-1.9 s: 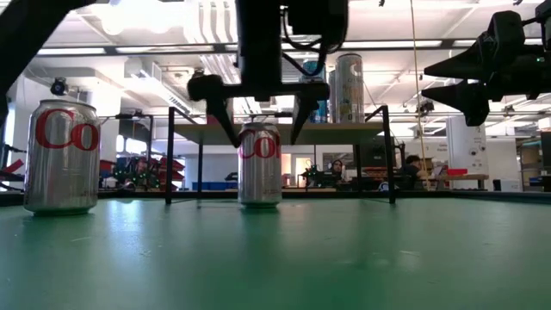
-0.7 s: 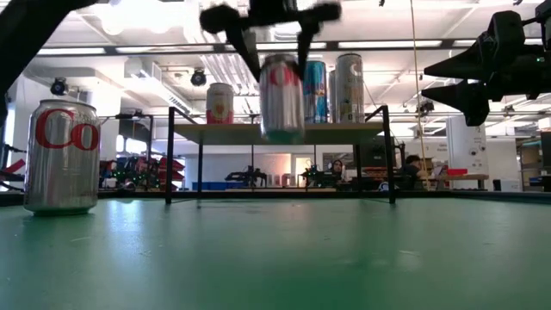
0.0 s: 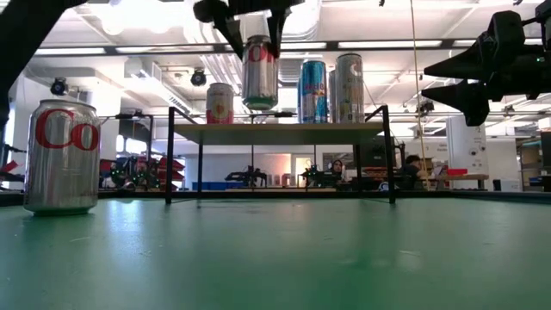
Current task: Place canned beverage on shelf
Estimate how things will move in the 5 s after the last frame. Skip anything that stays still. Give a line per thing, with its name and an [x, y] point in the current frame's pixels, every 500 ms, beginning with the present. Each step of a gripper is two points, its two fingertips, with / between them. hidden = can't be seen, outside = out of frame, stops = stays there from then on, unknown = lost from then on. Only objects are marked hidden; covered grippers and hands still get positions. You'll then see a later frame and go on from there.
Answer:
silver Diet Coke can: [260, 73] [264, 91] [263, 99] [265, 103] [266, 107] stops
robot's left gripper: [247, 63]/[276, 59] [253, 82]/[278, 78] [251, 91]/[275, 88] [253, 95]/[276, 92] [255, 103]/[278, 100] [253, 103]/[279, 99] [253, 95]/[280, 90] [233, 65]/[263, 58] [218, 21]/[258, 4] [109, 55]/[170, 52] [32, 65]/[113, 77]

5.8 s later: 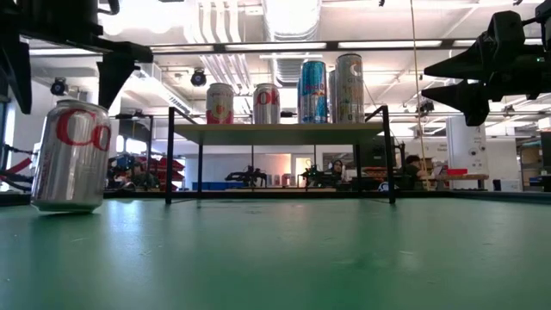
silver Diet Coke can: [71, 157] [70, 157] [76, 155] [115, 144] [155, 133] [220, 128] [265, 137] [285, 149] [295, 157] [294, 162] [294, 162]
robot's left gripper: [21, 116]/[95, 121] [32, 84]/[106, 94] [25, 124]/[100, 128] [26, 143]/[91, 144] [120, 117]/[168, 111] [218, 111]/[258, 104] [253, 123]/[296, 120] [265, 137]/[311, 131] [279, 147]/[323, 140] [275, 151]/[321, 145] [267, 144]/[324, 136]

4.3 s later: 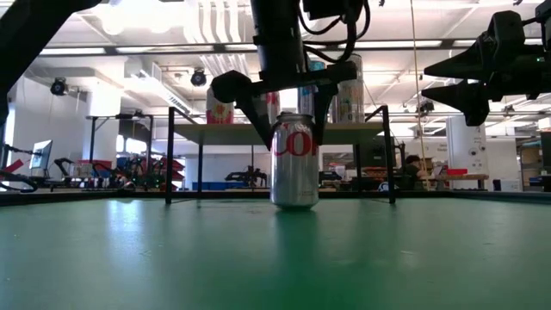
silver Diet Coke can: [294, 162] [294, 162] [294, 162] [294, 162] [294, 162] [290, 94] [279, 50] [269, 71] [268, 85] [271, 92] [270, 95]
robot's left gripper: [277, 151]/[320, 145] [270, 150]/[326, 142] [264, 136]/[320, 125] [263, 170]/[319, 165] [273, 172]/[313, 170] [273, 107]/[313, 104] [261, 50]/[299, 44] [252, 80]/[283, 78] [253, 90]/[282, 89] [256, 97]/[285, 95] [256, 105]/[284, 104]

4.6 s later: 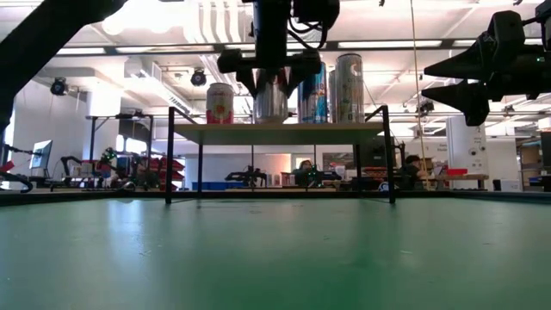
pink and white Spindrift can: hidden hidden hidden hidden hidden hidden hidden hidden hidden [26, 103] [194, 126]
robot's left gripper: [258, 99]/[286, 97] [255, 105]/[284, 104] [250, 99]/[286, 98] [247, 77]/[292, 71] [217, 66]/[283, 54] [36, 36]/[144, 45] outside outside outside outside/[45, 57] [191, 103]/[229, 100]

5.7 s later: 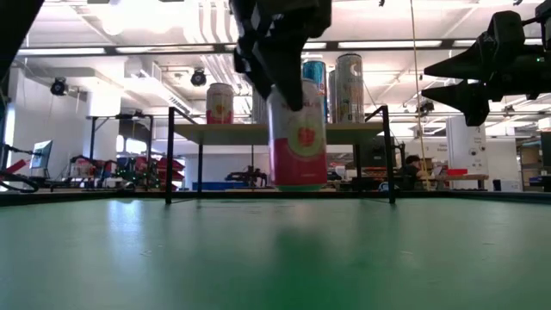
pink and white Spindrift can: [297, 135] [309, 141] [309, 155] [311, 160] [313, 161] [314, 162] [313, 161] [311, 161] [309, 161] [309, 161] [304, 152]
robot's left gripper: [287, 115]/[300, 106] [305, 118]/[312, 112] [300, 136]/[307, 130] [305, 143]/[315, 138] [297, 146]/[328, 133] [286, 127]/[339, 107] [289, 138]/[348, 124] [263, 126]/[323, 117] [278, 110]/[339, 97] [279, 154]/[339, 147] [286, 163]/[328, 159]

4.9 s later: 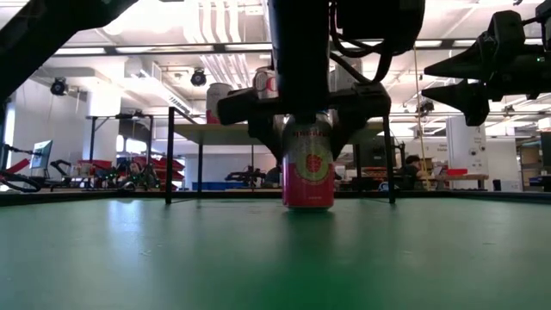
pink and white Spindrift can: [308, 161] [292, 128] [252, 108] [210, 89] [162, 178] [139, 184] [128, 184] [129, 184] [128, 184] [133, 170] [141, 144]
robot's left gripper: [286, 164]/[330, 159] [273, 133]/[316, 131] [256, 68]/[294, 61] [197, 65]/[233, 62] [189, 80]/[215, 80] [160, 106]/[184, 109] [119, 124]/[163, 134] [100, 150]/[156, 161] [88, 174]/[142, 188] [96, 194]/[141, 208] [99, 188]/[136, 199]

